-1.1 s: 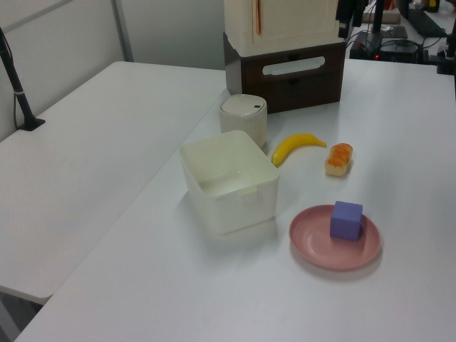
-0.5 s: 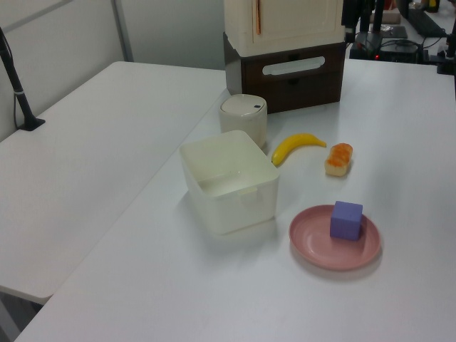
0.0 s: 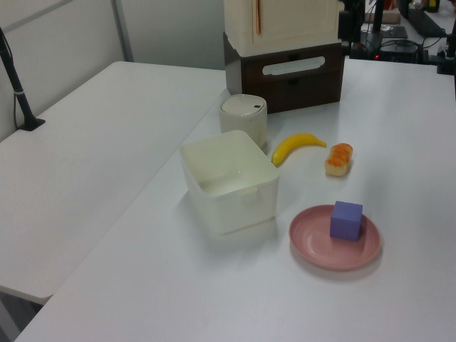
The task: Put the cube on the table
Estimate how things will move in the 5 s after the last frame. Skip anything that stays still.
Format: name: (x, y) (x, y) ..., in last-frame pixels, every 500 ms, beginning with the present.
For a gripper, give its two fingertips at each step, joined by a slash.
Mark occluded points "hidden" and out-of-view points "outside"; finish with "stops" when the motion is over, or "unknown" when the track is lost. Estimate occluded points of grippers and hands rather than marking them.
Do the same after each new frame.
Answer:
purple cube: (346, 220) (346, 220) (346, 220) (347, 219) (348, 217) (348, 215) (349, 212) (348, 209) (338, 190) (317, 138) (316, 167)
pink plate: (335, 237) (335, 237) (335, 237) (336, 236) (338, 233) (339, 232) (341, 230) stops
gripper: (356, 44)/(347, 56) (343, 93)/(340, 111) (342, 143)/(333, 170) (349, 183)/(344, 216) (354, 191)/(351, 225) (353, 187)/(349, 220) (355, 192)/(351, 223) (356, 200)/(354, 221) (346, 182)/(341, 201) (329, 133)/(317, 148) (330, 119)/(307, 141)

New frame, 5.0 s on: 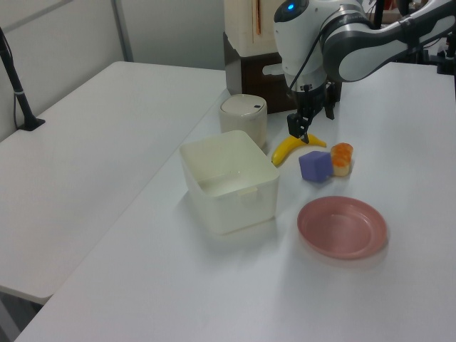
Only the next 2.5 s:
gripper: (330, 119)/(307, 141) (333, 96)/(308, 115) (363, 26)/(340, 33) (382, 3)/(364, 3) (379, 1)/(363, 0) (347, 31)/(328, 37)

